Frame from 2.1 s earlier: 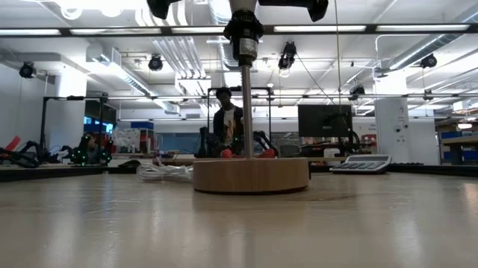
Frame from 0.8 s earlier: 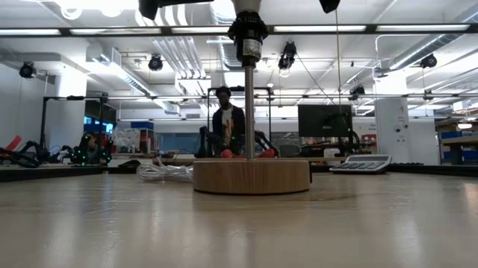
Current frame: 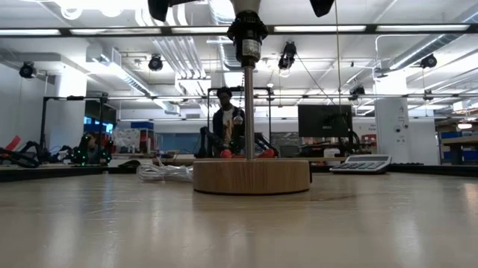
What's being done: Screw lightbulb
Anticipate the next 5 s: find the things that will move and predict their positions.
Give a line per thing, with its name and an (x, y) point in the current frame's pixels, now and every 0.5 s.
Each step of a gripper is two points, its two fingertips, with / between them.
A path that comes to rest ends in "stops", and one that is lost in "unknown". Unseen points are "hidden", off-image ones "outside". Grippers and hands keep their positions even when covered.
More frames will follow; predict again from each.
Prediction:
robot's left gripper: outside outside (219, 6)/(219, 6) outside outside outside outside outside outside (230, 0)/(230, 0) outside
robot's right gripper: outside outside outside outside (263, 4)/(263, 4) outside outside outside outside outside outside

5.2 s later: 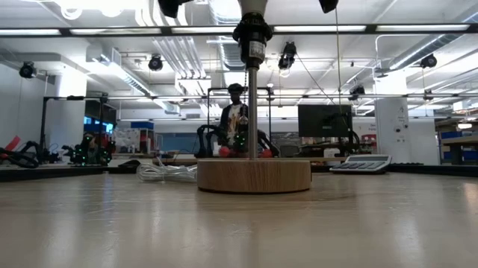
robot's left gripper: outside outside outside outside outside outside outside outside outside (223, 2)/(223, 2) outside
robot's right gripper: outside outside outside (268, 2)/(268, 2) outside outside outside outside outside outside outside

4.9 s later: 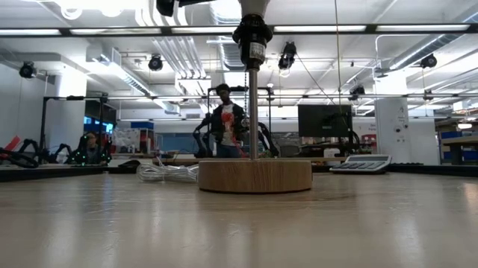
robot's right gripper: outside outside (280, 7)/(280, 7) outside outside (288, 20)/(288, 20) outside outside (285, 3)/(285, 3) outside (280, 1)/(280, 1)

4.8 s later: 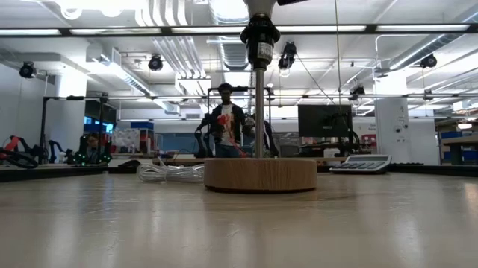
robot's right gripper: outside outside outside outside (282, 8)/(282, 8) outside outside outside outside outside outside

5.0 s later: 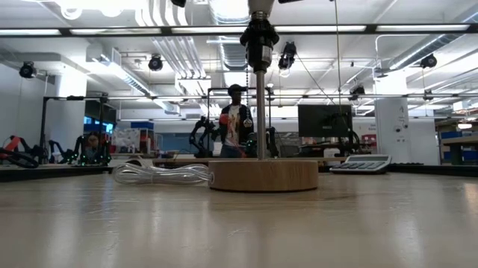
robot's left gripper: outside outside outside (238, 5)/(238, 5) (238, 6)/(238, 6) (238, 5)/(238, 5) (238, 6)/(238, 6) (239, 4)/(239, 4) (240, 4)/(240, 4) (244, 5)/(244, 5) (244, 5)/(244, 5)
robot's right gripper: outside outside (280, 3)/(280, 3) (284, 15)/(284, 15) (291, 9)/(292, 13) (284, 3)/(285, 17) (267, 1)/(272, 22) outside/(264, 17) outside/(263, 15) outside/(262, 15) outside/(260, 16)

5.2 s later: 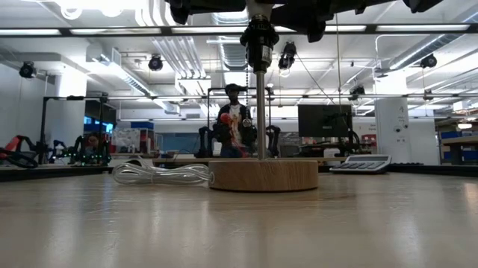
white light bulb: (259, 2) (263, 2) (262, 1) (261, 0) (263, 0) (270, 0) (279, 6) (291, 38) (304, 69) (303, 97) (298, 123)
robot's left gripper: (245, 7)/(245, 7) (249, 4)/(249, 4) (250, 2)/(250, 2) outside (245, 5)/(245, 5) outside outside outside outside outside (242, 2)/(242, 2)
robot's right gripper: outside/(260, 17) outside/(259, 18) outside/(258, 13) outside/(258, 12) outside/(259, 4) outside outside (296, 10)/(297, 23) (301, 65)/(306, 73) (294, 110)/(300, 115) (289, 143)/(297, 145)

